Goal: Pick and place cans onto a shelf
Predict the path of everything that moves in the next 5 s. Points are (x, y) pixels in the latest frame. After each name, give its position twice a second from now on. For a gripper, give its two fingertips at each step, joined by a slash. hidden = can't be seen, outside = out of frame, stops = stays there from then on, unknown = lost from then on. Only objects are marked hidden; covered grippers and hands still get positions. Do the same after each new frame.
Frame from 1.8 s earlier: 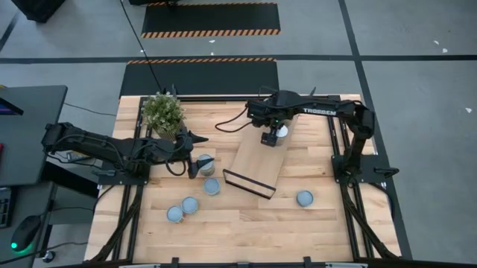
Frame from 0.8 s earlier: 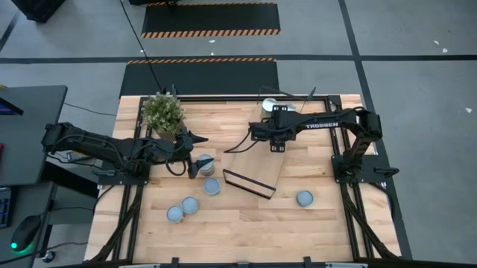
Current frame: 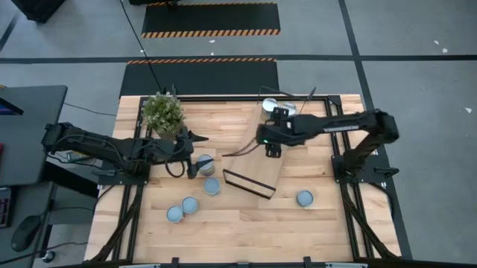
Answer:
tall grey can: (206, 165) (206, 165) (206, 165) (207, 165) (209, 163) (221, 152) (236, 139) (250, 129) (256, 131) (259, 132) (260, 133)
robot's left gripper: (209, 139)/(214, 159) (206, 143)/(210, 162) (189, 152)/(193, 171) (202, 154)/(203, 172) (207, 153)/(209, 171) (212, 147)/(215, 161) (228, 122)/(230, 137) (254, 120)/(253, 135) (259, 122)/(257, 139) (261, 121)/(257, 138) (265, 123)/(261, 141)
robot's right gripper: (268, 140)/(271, 122) (275, 148)/(280, 129) (276, 148)/(281, 130) (275, 149)/(280, 130) (275, 149)/(280, 130) (275, 149)/(280, 130) (275, 148)/(280, 129) stops

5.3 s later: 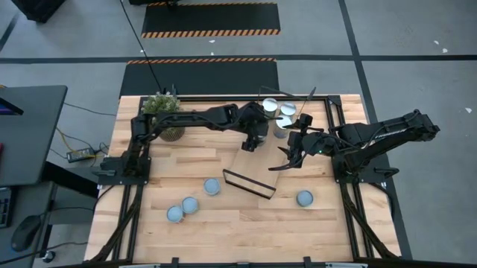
tall grey can: (260, 133) (260, 132) (264, 124) stops
short orange-labelled can: (175, 215) (175, 215) (175, 215) (175, 215) (175, 215) (175, 215) (175, 215) (176, 214) (176, 213) (182, 198) (203, 162)
robot's left gripper: (267, 123)/(264, 141) (264, 119)/(258, 136) (265, 109)/(263, 128) (249, 130)/(246, 151) (214, 175)/(213, 198) (180, 198)/(188, 217) (155, 216)/(167, 232) (167, 212)/(179, 226) (172, 209)/(182, 221) (165, 206)/(173, 219) (189, 166)/(195, 181)

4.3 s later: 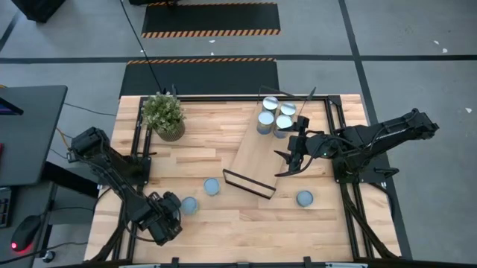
short orange-labelled can: (174, 212) (195, 176) (216, 140) (233, 121) (244, 129) (253, 136) stops
robot's left gripper: (169, 211)/(177, 222) (175, 183)/(183, 198) (208, 139)/(211, 154) (235, 114)/(238, 126) (245, 131)/(249, 142) (251, 129)/(255, 141) (253, 133)/(255, 148) (250, 126)/(252, 144) (247, 127)/(248, 146) (231, 155)/(228, 176) (193, 181)/(197, 203)

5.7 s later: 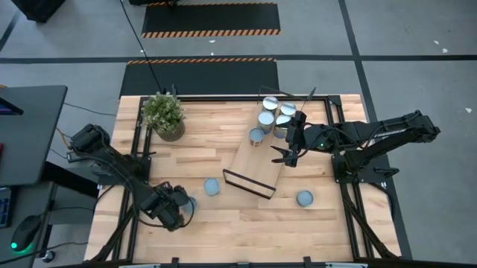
short silver-topped can: (190, 205) (190, 205) (212, 184) (235, 162) (255, 146) (264, 148) (269, 154) stops
robot's left gripper: (175, 199)/(182, 217) (188, 199)/(193, 215) (196, 196)/(199, 210) (221, 153)/(224, 169) (254, 140)/(255, 153) (269, 144)/(269, 157) (268, 149)/(269, 162) (267, 147)/(267, 164) (267, 139)/(266, 157) (258, 144)/(256, 159) (247, 148)/(246, 163)
robot's right gripper: (271, 146)/(275, 126) (271, 147)/(275, 127) (271, 147)/(275, 127) (271, 144)/(276, 124) (279, 140)/(285, 121) (282, 140)/(289, 121) (283, 140)/(290, 121) (283, 144)/(289, 125) (282, 151)/(287, 132) (275, 164)/(277, 145) (270, 167)/(273, 149)

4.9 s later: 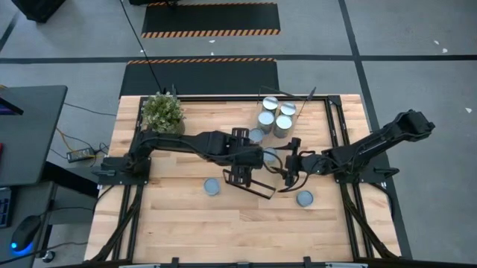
short silver-topped can: (269, 156) (270, 150) (271, 146) (271, 143) stops
short pale-labelled can: (212, 187) (212, 187) hidden hidden hidden hidden hidden (212, 187) (210, 184) (214, 157) (227, 143)
robot's left gripper: (248, 148)/(248, 162) (242, 152)/(241, 165) (240, 155)/(239, 169) (234, 160)/(234, 174) (213, 169)/(215, 183) (187, 178)/(191, 189) (197, 185)/(203, 201) (208, 178)/(214, 196) (210, 179)/(215, 193) (203, 150)/(209, 162) (229, 135)/(233, 146)
robot's right gripper: (271, 166)/(274, 148) (269, 161)/(273, 145) (271, 147)/(278, 132) (272, 154)/(278, 137) (277, 171)/(279, 153) (283, 178)/(283, 160) (283, 176)/(283, 158) (282, 175)/(283, 157) stops

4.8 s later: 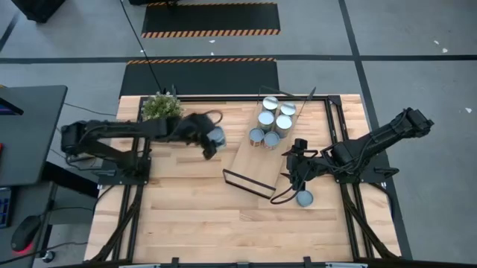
short pale-labelled can: (217, 137) (243, 151) (249, 150) stops
short teal can: (304, 199) (304, 199) (304, 199) hidden hidden hidden hidden hidden hidden (273, 172) (263, 173)
robot's left gripper: (214, 134)/(220, 145) (242, 144)/(243, 156) (248, 144)/(249, 158) (246, 139)/(247, 157) (242, 134)/(243, 153) (234, 135)/(236, 155) (227, 135)/(229, 157) (225, 136)/(226, 157) (222, 140)/(223, 162) (219, 147)/(220, 168) (219, 147)/(220, 168)
robot's right gripper: (281, 173)/(282, 156) (281, 173)/(282, 155) (280, 172)/(281, 155) (280, 172)/(281, 155) (282, 176)/(283, 158) (293, 200)/(288, 182) (300, 206)/(297, 187) (309, 205)/(306, 187) (301, 192)/(299, 177) (275, 181)/(274, 165) (266, 182)/(264, 164)

